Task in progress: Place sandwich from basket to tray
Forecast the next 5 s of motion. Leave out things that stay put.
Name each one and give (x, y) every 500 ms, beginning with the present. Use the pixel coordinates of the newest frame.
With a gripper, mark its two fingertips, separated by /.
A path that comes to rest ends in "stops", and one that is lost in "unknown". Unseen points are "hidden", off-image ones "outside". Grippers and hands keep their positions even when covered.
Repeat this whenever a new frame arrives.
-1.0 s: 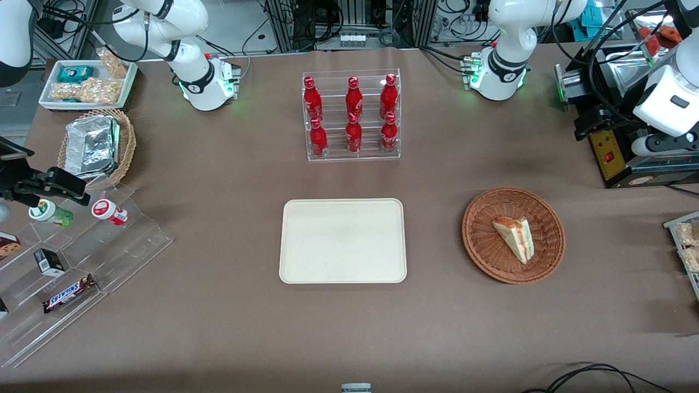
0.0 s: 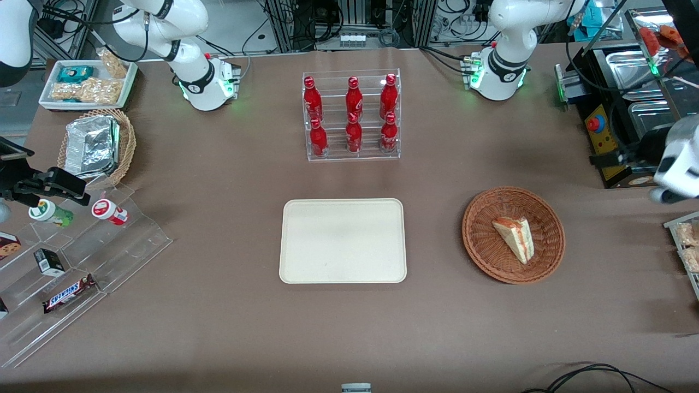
triangular sandwich: (516, 237) (516, 237) (516, 237) (516, 237) (516, 237) (515, 236) (514, 235) hidden (364, 222) (358, 223) (351, 226)
gripper: (592, 160)/(629, 148) (569, 197)/(599, 182) (534, 220)/(560, 202) (520, 233)/(543, 213) (515, 235)/(537, 216) (509, 233)/(526, 219) (509, 223)/(514, 219) (446, 195)/(451, 193) (371, 198)/(376, 196) (350, 207)/(357, 205) (344, 214)/(357, 212)

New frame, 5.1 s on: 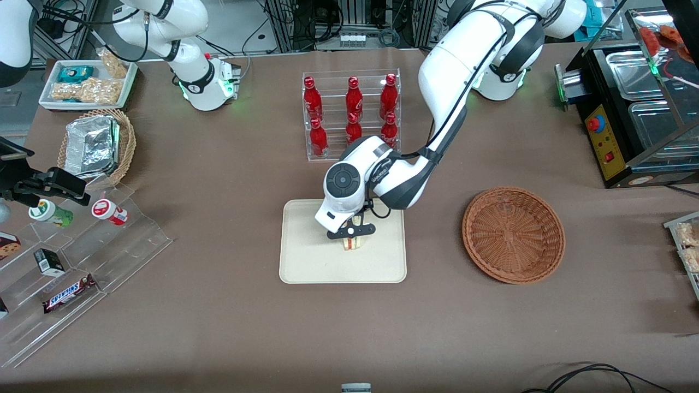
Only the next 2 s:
gripper: (344, 214)/(357, 212) (356, 210)/(388, 202) (470, 160)/(511, 150) (565, 142)/(608, 129) (566, 150)/(609, 138)

